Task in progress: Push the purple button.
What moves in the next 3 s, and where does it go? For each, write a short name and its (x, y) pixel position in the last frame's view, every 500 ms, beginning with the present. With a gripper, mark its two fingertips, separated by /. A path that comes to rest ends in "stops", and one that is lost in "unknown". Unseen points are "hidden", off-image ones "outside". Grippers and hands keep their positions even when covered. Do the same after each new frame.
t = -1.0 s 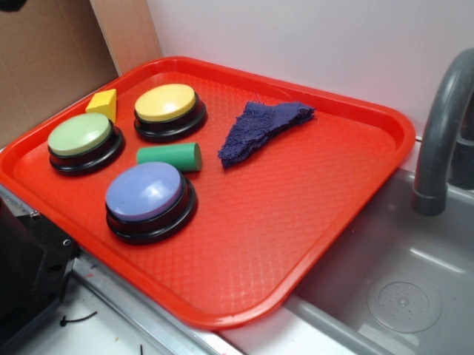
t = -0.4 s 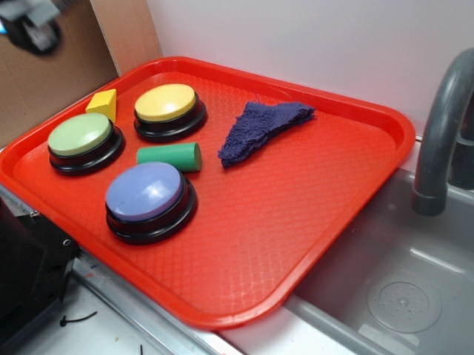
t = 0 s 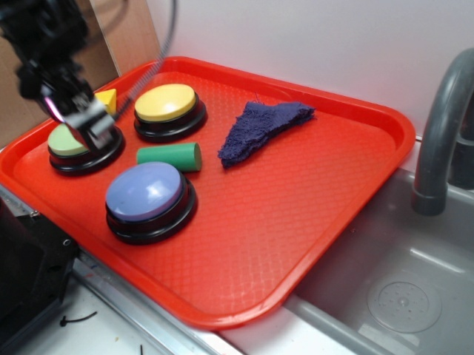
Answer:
robot's right gripper: (76, 115)/(106, 136) (121, 161)/(149, 187) (149, 171)/(176, 200) (126, 160)/(155, 191) (100, 118)/(133, 145) (80, 93)/(116, 116) (36, 68)/(76, 83)

